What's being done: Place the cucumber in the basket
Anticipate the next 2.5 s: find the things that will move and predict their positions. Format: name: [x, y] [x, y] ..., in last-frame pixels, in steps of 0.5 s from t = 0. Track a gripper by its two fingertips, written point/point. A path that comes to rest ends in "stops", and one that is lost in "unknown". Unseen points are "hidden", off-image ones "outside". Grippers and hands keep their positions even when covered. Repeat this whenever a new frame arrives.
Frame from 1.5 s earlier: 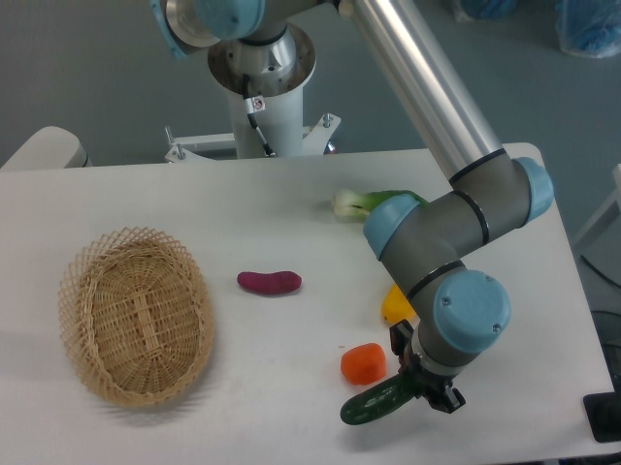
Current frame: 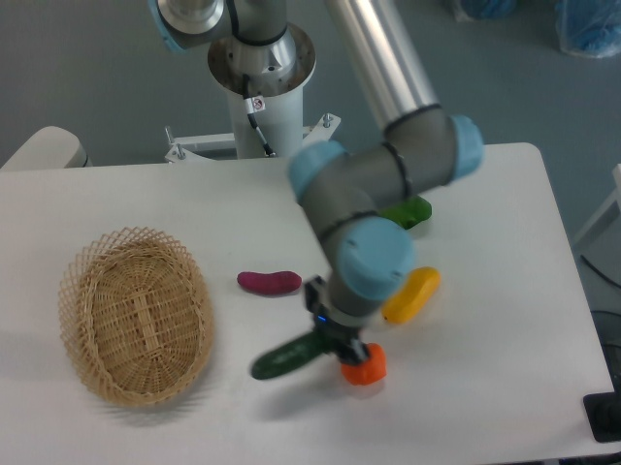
dark green cucumber: [301, 351] [212, 322] [146, 318] [135, 318] [139, 320] [140, 321]
robot gripper: [323, 333]/[339, 353] [231, 306]/[247, 325] [164, 302]/[180, 323] [153, 302]/[178, 331] [157, 303]/[194, 341] [203, 318]/[241, 357]

